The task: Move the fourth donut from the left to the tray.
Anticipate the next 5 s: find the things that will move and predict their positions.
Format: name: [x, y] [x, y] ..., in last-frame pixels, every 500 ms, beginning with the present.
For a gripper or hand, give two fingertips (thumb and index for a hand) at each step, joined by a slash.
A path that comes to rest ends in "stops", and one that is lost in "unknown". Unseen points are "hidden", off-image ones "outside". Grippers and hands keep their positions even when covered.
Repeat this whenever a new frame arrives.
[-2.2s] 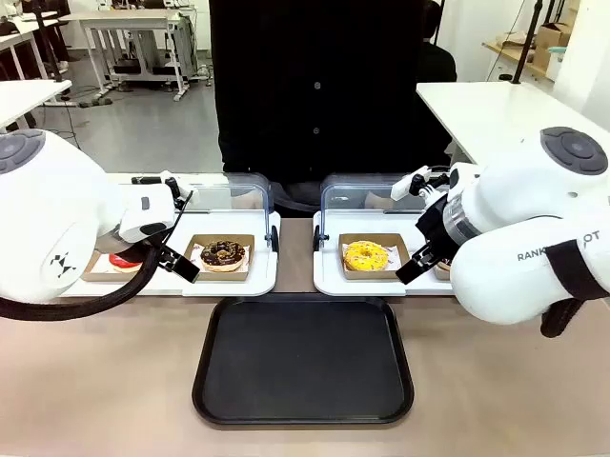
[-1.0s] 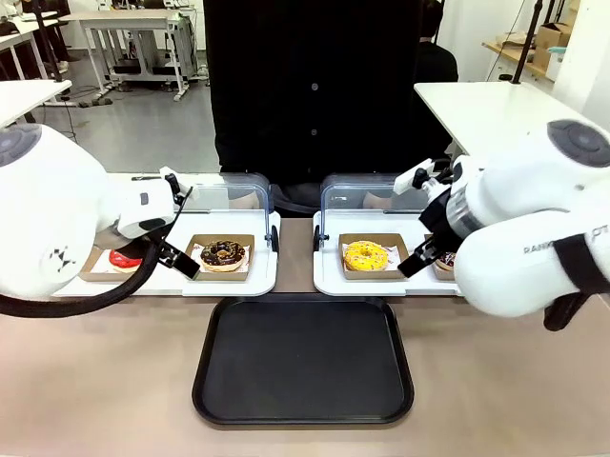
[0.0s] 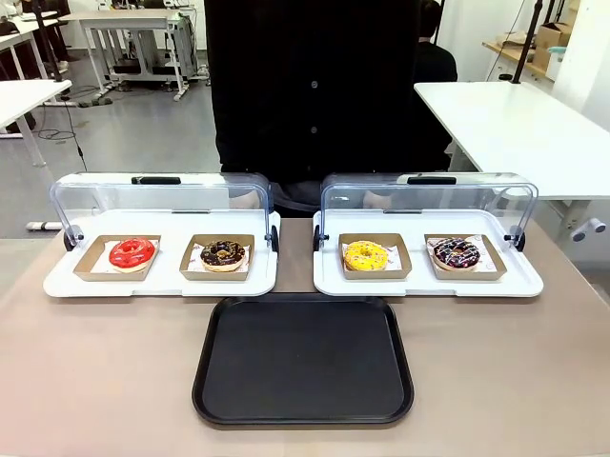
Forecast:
human hand on the left: [258, 198]/[254, 209] [259, 198]/[254, 209] [259, 198]/[254, 209] [259, 198]/[254, 209] [259, 198]/[254, 209] [259, 198]/[254, 209] [259, 198]/[254, 209] [259, 198]/[254, 209] [259, 198]/[254, 209] [253, 199]/[249, 210] [234, 200]/[230, 212]
human hand on the right: [364, 199]/[370, 209] [365, 199]/[370, 209] [365, 199]/[371, 209] [365, 199]/[371, 209] [365, 199]/[371, 209] [365, 199]/[371, 209] [365, 199]/[371, 209] outside [475, 139]/[474, 170] [475, 150]/[478, 182] [472, 155]/[476, 182]
robot's left gripper: outside outside/[2, 168] outside/[7, 161] stops

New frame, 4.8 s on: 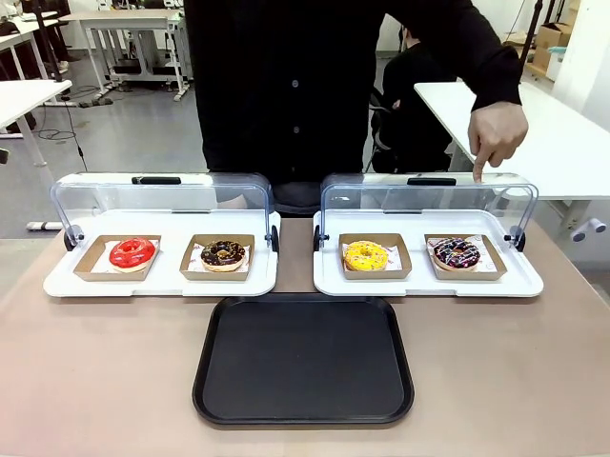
human hand on the left: [245, 199]/[241, 210] [218, 202]/[213, 213] [223, 202]/[218, 213] [243, 199]/[238, 212] [251, 198]/[246, 211] stops
robot's right gripper: outside outside outside outside [581, 183]/[586, 213] [527, 223]/[534, 258] [521, 228]/[528, 263] [518, 233]/[524, 268] [501, 243]/[509, 277] [490, 244]/[498, 279] [483, 247]/[491, 281]

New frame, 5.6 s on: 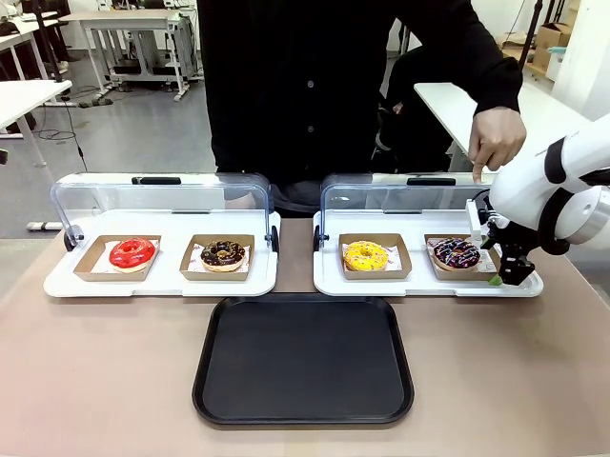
chocolate donut with white drizzle in a cardboard box: [464, 257] [462, 256] [460, 254] [460, 253] [460, 242] [443, 236] [415, 239] [406, 242] [375, 247] [323, 286] [304, 324]
human hand on the right: [473, 161]/[477, 182] [473, 161]/[477, 182] [470, 159]/[477, 181] [402, 184]/[409, 198] [363, 201]/[369, 209] [365, 201]/[371, 209] [362, 200]/[369, 209] [362, 200]/[369, 209] [361, 200]/[368, 209] outside outside
robot's right gripper: [484, 257]/[489, 280] [485, 263]/[489, 281] [487, 276]/[487, 277] [486, 276]/[486, 277] [490, 263]/[490, 264] [478, 271]/[478, 272] [442, 268]/[442, 269] [444, 269]/[444, 270] [404, 277]/[404, 278] [350, 322]/[350, 322] [335, 359]/[335, 360]

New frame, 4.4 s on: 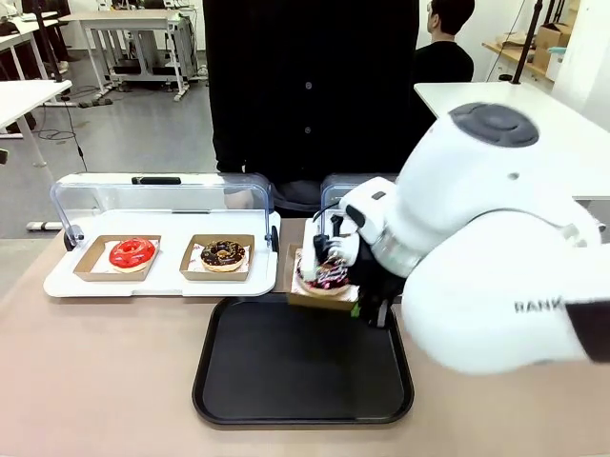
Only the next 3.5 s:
chocolate donut with white drizzle in a cardboard box: [327, 277] [306, 321] [298, 336] [300, 339] stops
robot's right gripper: [356, 311]/[356, 312] [338, 354]/[338, 355] [326, 371]/[327, 372] [327, 366]/[328, 387] [326, 354]/[327, 389] [324, 338]/[325, 391] [342, 316]/[346, 372] [342, 318]/[346, 375]

